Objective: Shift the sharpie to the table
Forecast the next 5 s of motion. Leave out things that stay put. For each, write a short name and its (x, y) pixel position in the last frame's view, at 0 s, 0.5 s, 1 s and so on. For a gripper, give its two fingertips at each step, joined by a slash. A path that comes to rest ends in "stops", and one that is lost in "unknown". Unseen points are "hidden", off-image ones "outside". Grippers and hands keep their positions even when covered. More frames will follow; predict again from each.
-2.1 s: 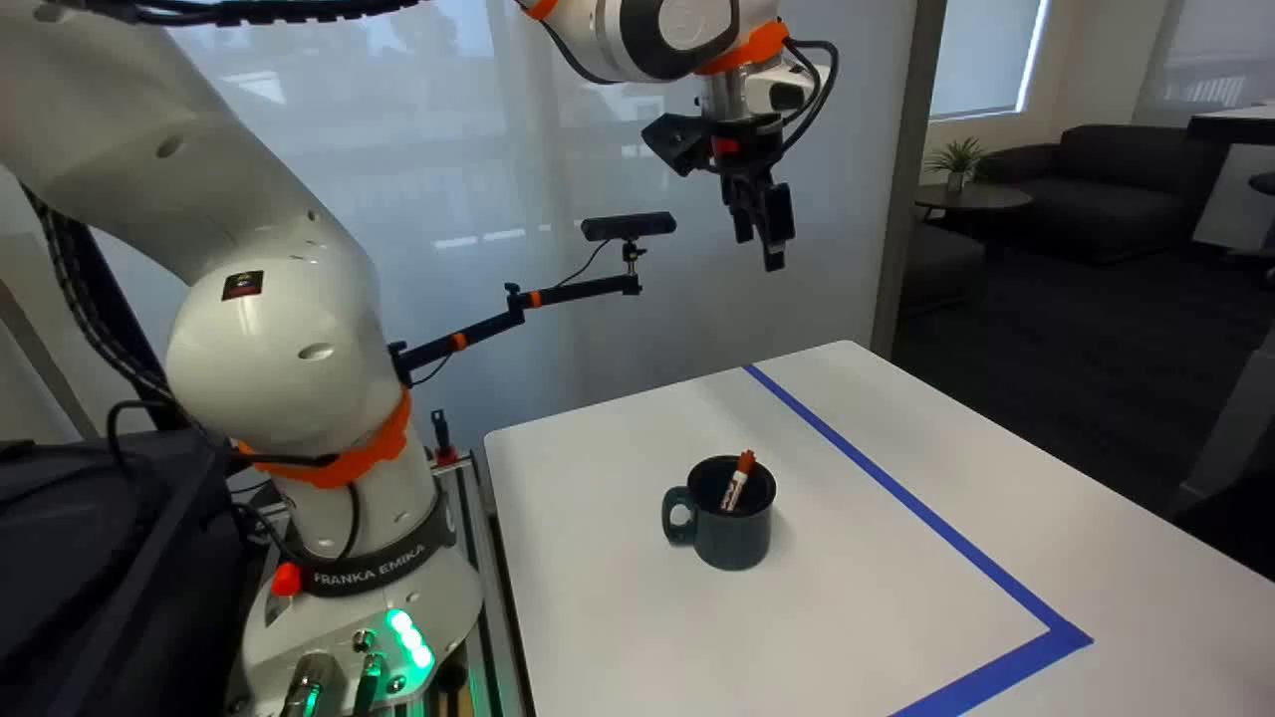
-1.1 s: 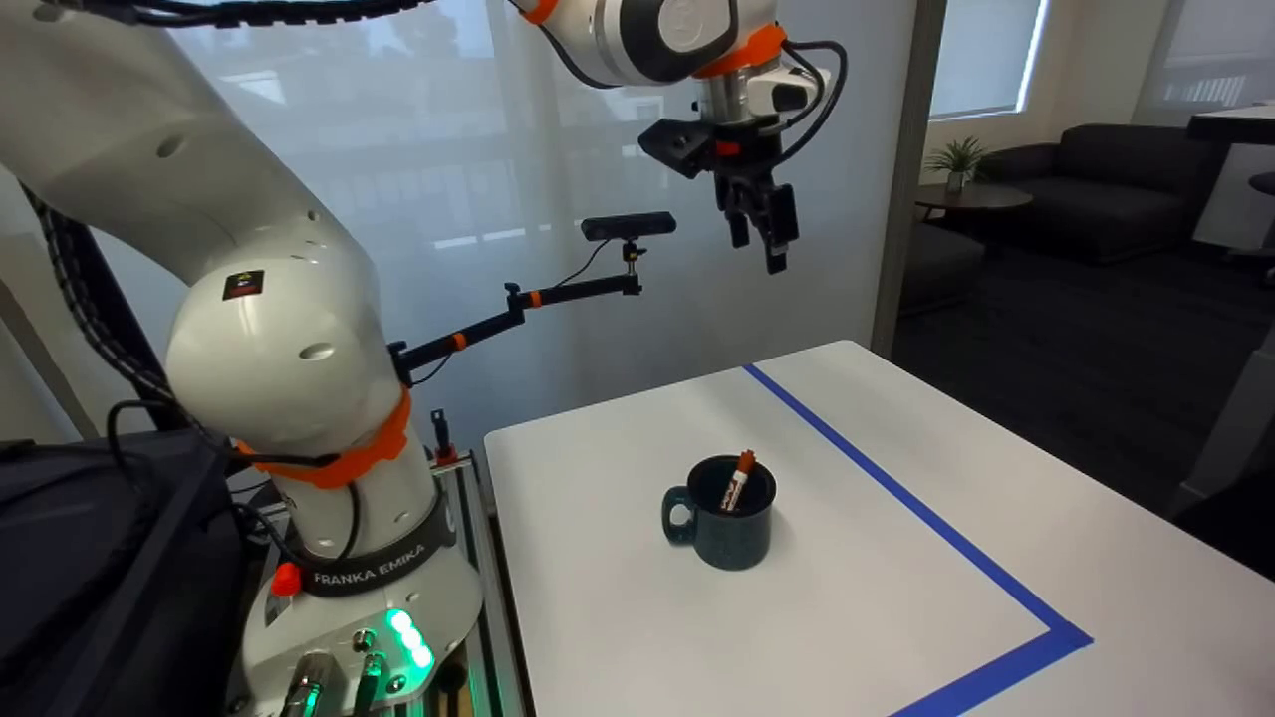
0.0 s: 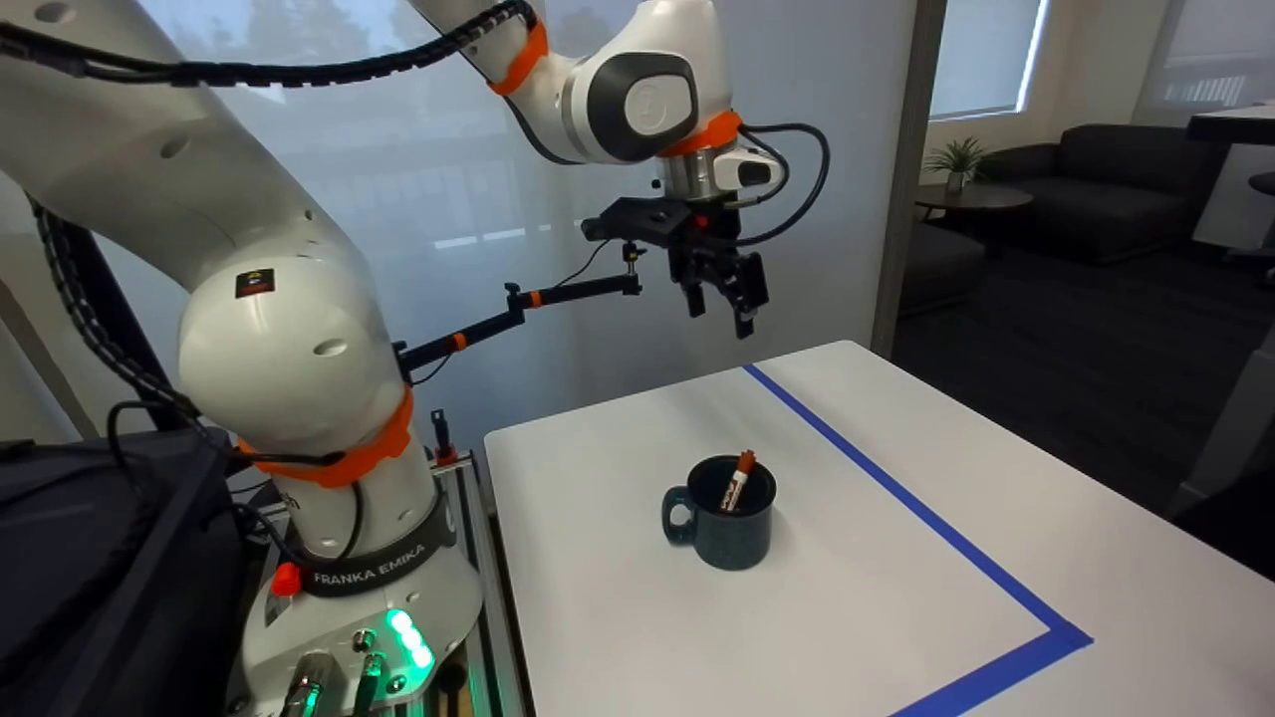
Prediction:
gripper: (745, 335)/(700, 317) (747, 358)/(701, 336) (762, 388)/(716, 363) (763, 423)/(718, 395) (761, 440)/(720, 408) (757, 449)/(722, 416) (753, 463)/(724, 430) (749, 481)/(726, 449) (756, 483)/(727, 445) (763, 479)/(731, 446) (761, 472)/(732, 446)

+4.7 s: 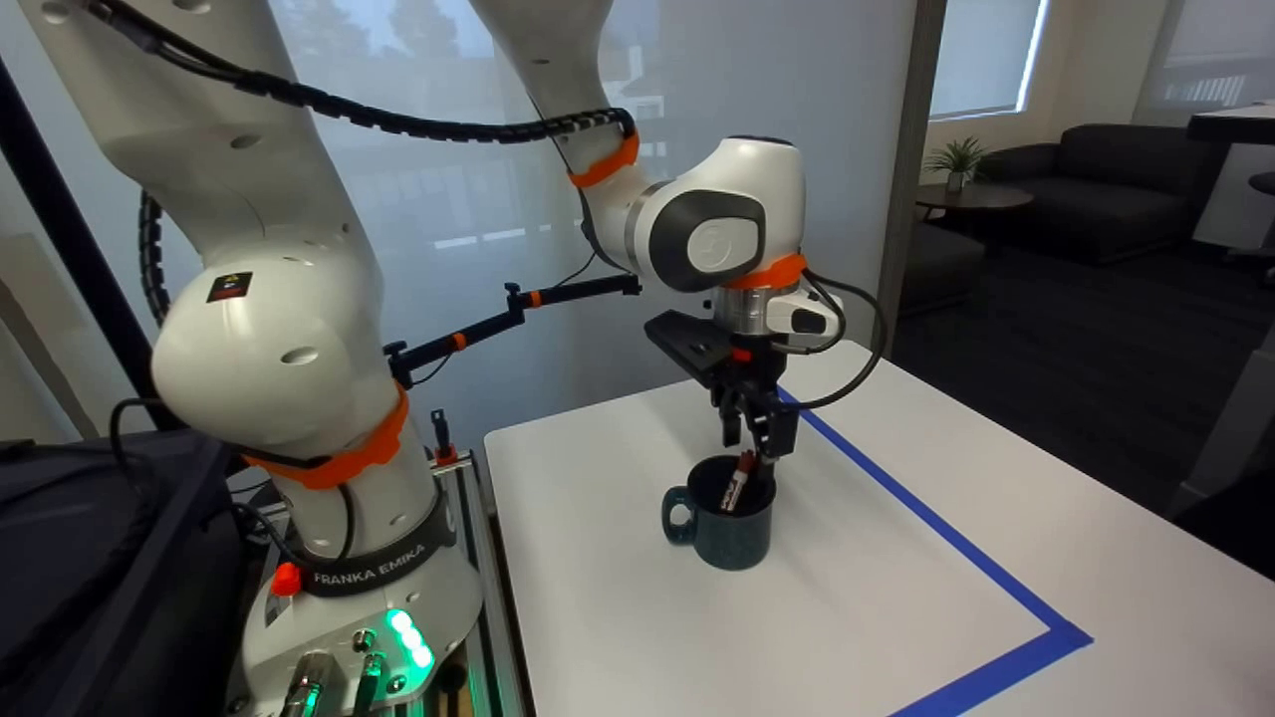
red-capped marker: (733, 490) (733, 490) (733, 490) (735, 493) (735, 494) (735, 498) (733, 498) (735, 486) (737, 473) (740, 458) (757, 428)
gripper: (763, 475)/(732, 446) (760, 471)/(731, 446) (754, 474)/(731, 454) (749, 472)/(737, 461) (751, 475)/(735, 459) (747, 478)/(735, 466) (750, 488)/(734, 471) (743, 497)/(736, 487) (751, 487)/(743, 478) (754, 444)/(747, 436) (767, 381)/(759, 374)

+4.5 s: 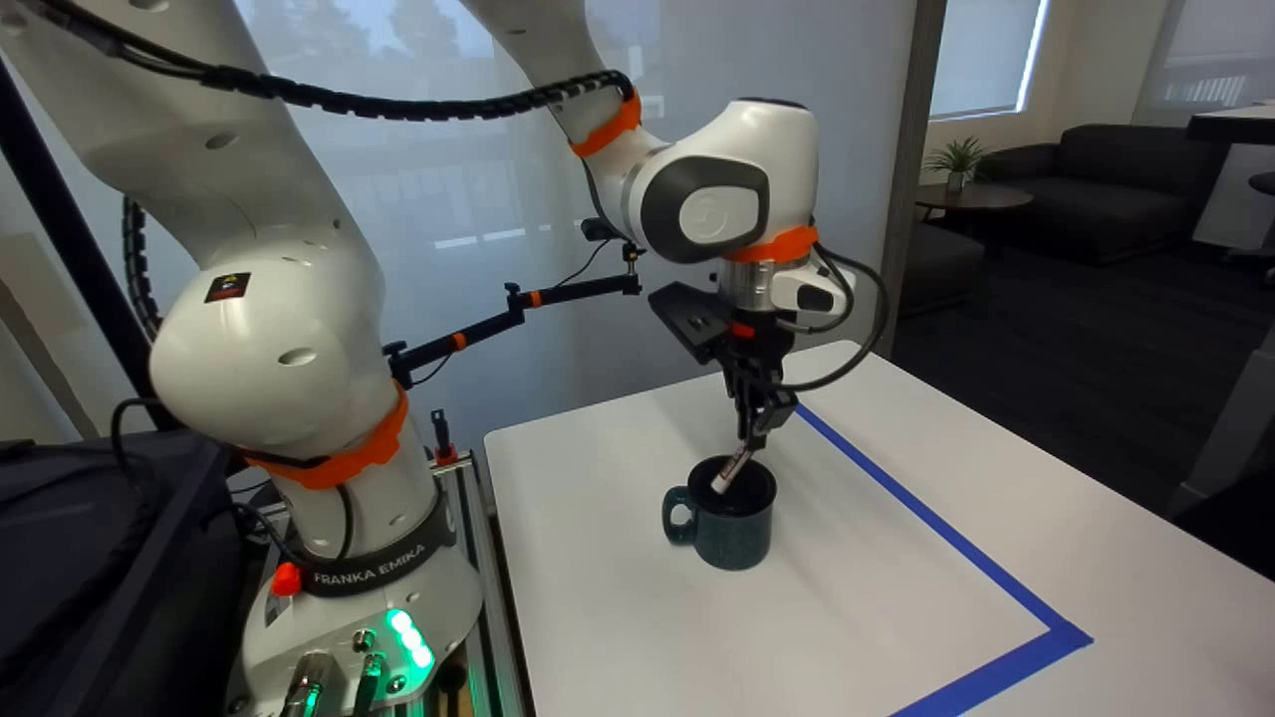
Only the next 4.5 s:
red-capped marker: (739, 460) (756, 430) (773, 400) (789, 374) (790, 401) (792, 427) (794, 451) (798, 455) stops
gripper: (755, 448)/(747, 440) (765, 385)/(757, 378) (791, 344)/(782, 339) (801, 365)/(793, 359) (802, 396)/(794, 390) (802, 433)/(794, 426) (805, 450)/(798, 443) (817, 452)/(789, 427) (822, 430)/(785, 400) (803, 403)/(767, 373)

